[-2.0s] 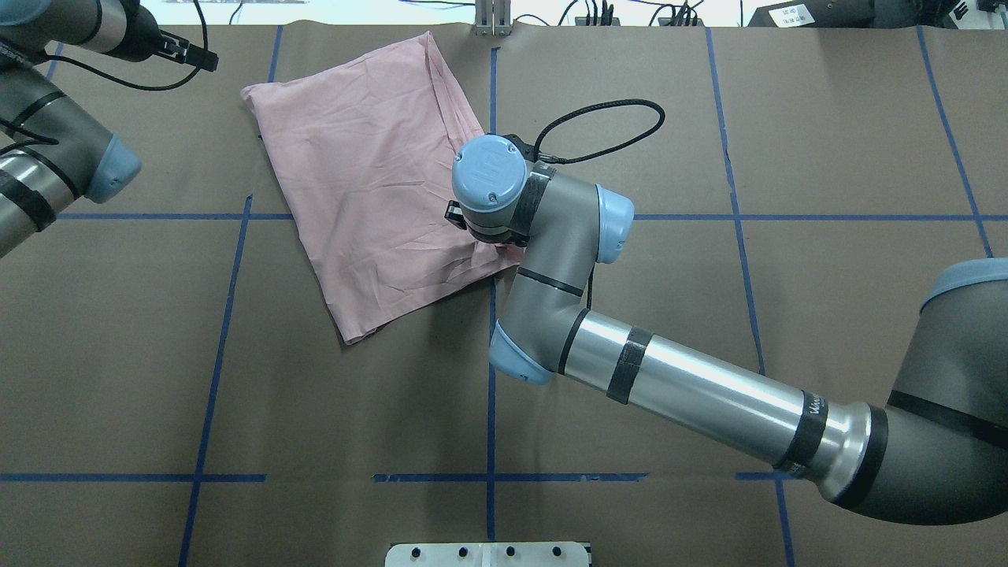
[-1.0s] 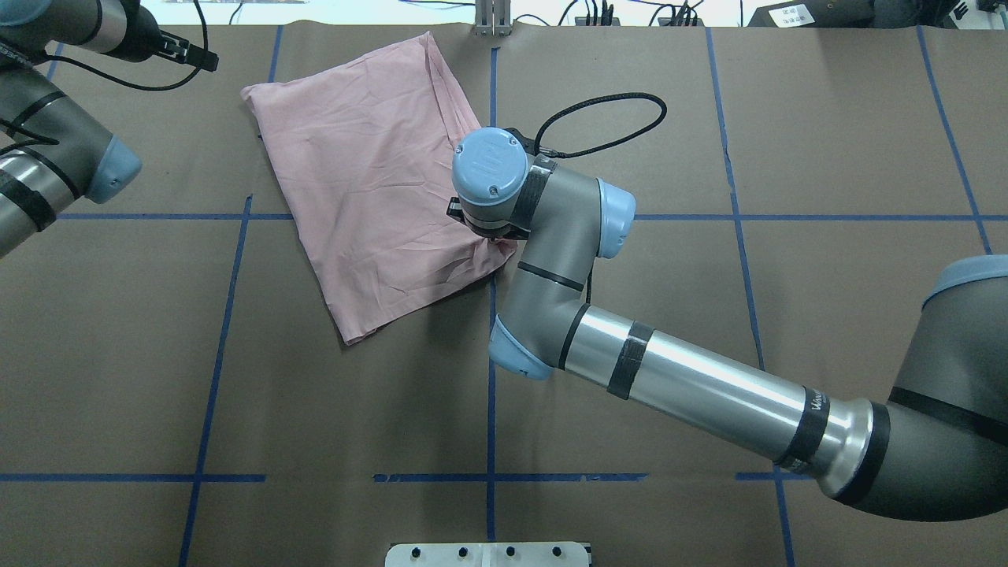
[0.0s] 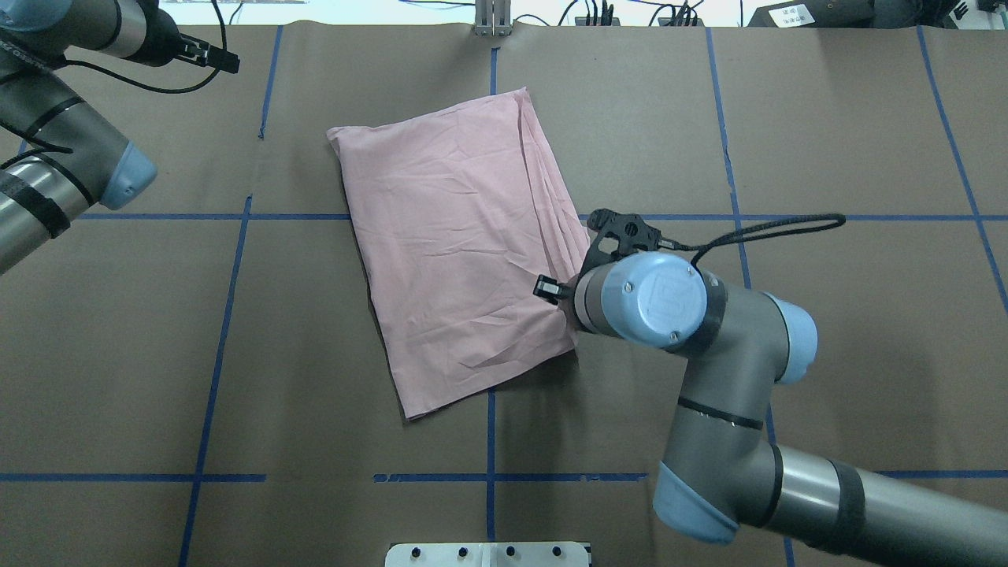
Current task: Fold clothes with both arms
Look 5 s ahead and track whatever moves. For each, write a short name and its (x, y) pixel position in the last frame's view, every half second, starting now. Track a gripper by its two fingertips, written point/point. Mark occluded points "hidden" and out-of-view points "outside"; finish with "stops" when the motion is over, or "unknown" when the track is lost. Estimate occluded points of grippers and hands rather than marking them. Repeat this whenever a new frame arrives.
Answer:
pink shirt: (458, 250) (472, 273) (474, 276) (474, 276) (474, 276) (474, 276) (474, 276) (475, 276) (481, 289) (493, 320) (504, 351)
robot's left gripper: (186, 49)/(237, 66) (249, 101)/(301, 108) (336, 264)/(392, 256) (383, 401)/(418, 389) (366, 429)/(401, 418) (368, 432)/(398, 423) (374, 431)/(392, 425) (382, 429)/(389, 427) (392, 425)/(393, 425) (379, 446)/(380, 445) (381, 398)/(381, 398)
robot's right gripper: (561, 298)/(565, 299) (554, 352)/(558, 354) (553, 356)/(556, 357) (554, 355)/(557, 356) (555, 354)/(558, 356) (556, 354)/(559, 355) (556, 353)/(560, 354) (557, 353)/(560, 354) (565, 355)/(568, 356) (587, 403)/(591, 405) (594, 410)/(598, 411)

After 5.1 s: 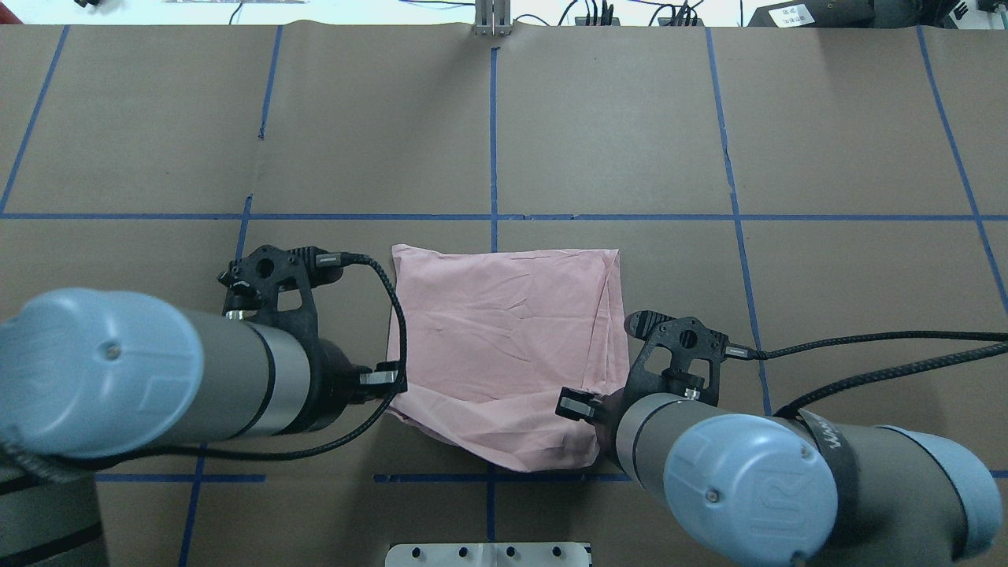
pink shirt: (506, 354) (504, 331) (503, 308) (503, 299) stops
robot's left gripper: (382, 385)/(382, 385) (394, 290)/(395, 290) (388, 208)/(390, 208) (333, 143)/(377, 147) (304, 132)/(363, 142) (127, 54)/(192, 85) outside outside outside outside outside
robot's right gripper: (593, 403)/(597, 404) (583, 333)/(587, 334) (575, 252)/(584, 254) (585, 187)/(636, 193) (613, 163)/(673, 162) (771, 123)/(834, 110) (971, 160)/outside outside outside outside outside

